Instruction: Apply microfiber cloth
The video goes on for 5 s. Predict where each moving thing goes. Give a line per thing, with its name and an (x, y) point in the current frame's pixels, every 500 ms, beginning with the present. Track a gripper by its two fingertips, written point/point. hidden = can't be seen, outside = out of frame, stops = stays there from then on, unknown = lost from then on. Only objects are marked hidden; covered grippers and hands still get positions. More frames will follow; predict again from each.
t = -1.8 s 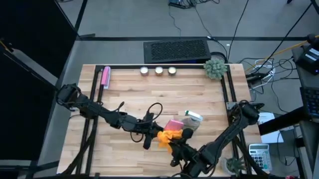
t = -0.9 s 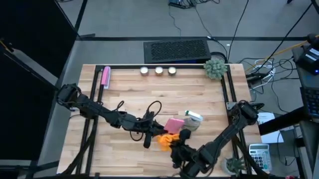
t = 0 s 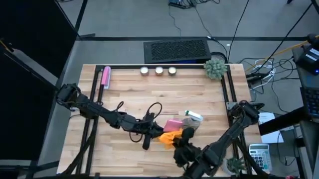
smartphone with pink back: (171, 130) (166, 131) (160, 127) (151, 123) (146, 122) (145, 123) (145, 125) (146, 126) stops
orange microfiber cloth: (170, 138) (175, 118) (183, 146) (182, 156) (179, 153) (178, 152) (178, 152) (173, 150) (160, 133) (146, 122) (146, 124)
left gripper: (166, 132)/(166, 130) (167, 136)/(166, 133) (161, 130)/(161, 127) (153, 124)/(152, 120) (146, 122)/(145, 117) (144, 122)/(144, 117) (143, 124)/(143, 117) (139, 127)/(139, 120) (139, 136)/(138, 128) (142, 138)/(141, 130) (147, 135)/(143, 128)
right gripper: (171, 142)/(173, 139) (174, 121)/(176, 117) (184, 148)/(185, 143) (183, 157)/(185, 153) (179, 155)/(181, 152) (178, 154)/(180, 151) (178, 154)/(180, 150) (174, 152)/(176, 149) (159, 136)/(161, 133) (146, 125)/(147, 121) (146, 127)/(147, 123)

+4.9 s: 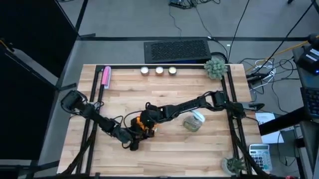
orange microfiber cloth: (146, 124) (146, 125) (146, 125) (145, 122) (144, 115) (145, 122) (145, 111) (164, 116) (178, 120) (176, 119) (175, 118)
left gripper: (147, 135)/(143, 128) (147, 136)/(143, 129) (147, 136)/(143, 129) (147, 136)/(143, 129) (147, 136)/(143, 129) (147, 137)/(143, 130) (145, 136)/(141, 129) (138, 136)/(135, 129) (133, 135)/(131, 128) (135, 132)/(135, 124) (138, 128)/(138, 119)
right gripper: (146, 127)/(147, 123) (146, 128)/(147, 124) (146, 128)/(146, 124) (145, 125)/(145, 122) (145, 119)/(145, 116) (145, 125)/(146, 122) (146, 115)/(146, 112) (162, 118)/(162, 115) (175, 121)/(175, 117) stops

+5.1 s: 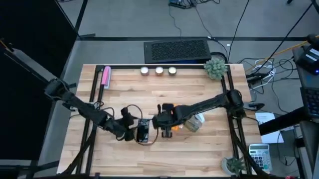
orange microfiber cloth: (174, 118) (179, 118) (156, 140) (142, 139) (141, 140) (151, 146) (159, 136) (165, 117) (167, 117) stops
left gripper: (139, 127)/(139, 118) (147, 126)/(149, 120) (147, 126)/(149, 120) (147, 126)/(148, 120) (147, 126)/(148, 120) (148, 126)/(149, 120) (148, 127)/(150, 120) (142, 130)/(143, 123) (137, 134)/(136, 127) (138, 133)/(138, 127) (140, 133)/(140, 128)
right gripper: (173, 121)/(173, 117) (180, 118)/(178, 115) (156, 137)/(156, 133) (142, 136)/(142, 132) (141, 136)/(142, 133) (151, 142)/(150, 139) (159, 134)/(159, 131) (165, 120)/(165, 115) (163, 124)/(163, 117) (157, 129)/(157, 124) (151, 135)/(151, 130)

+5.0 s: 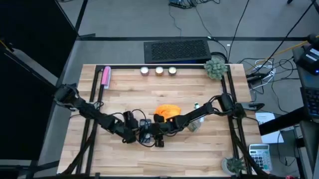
left gripper: (140, 133)/(140, 128) (135, 126)/(134, 121) (128, 111)/(128, 110) (128, 110)/(128, 108) (128, 109)/(128, 108) (128, 110)/(128, 108) (128, 111)/(128, 109) (127, 112)/(127, 111) (128, 111)/(128, 110) (127, 104)/(127, 103) (127, 103)/(127, 102)
right gripper: (151, 135)/(151, 130) (159, 124)/(159, 121) (183, 100)/(183, 98) (192, 96)/(192, 95) (196, 99)/(196, 97) (197, 99)/(197, 97) (199, 99)/(199, 98) stops

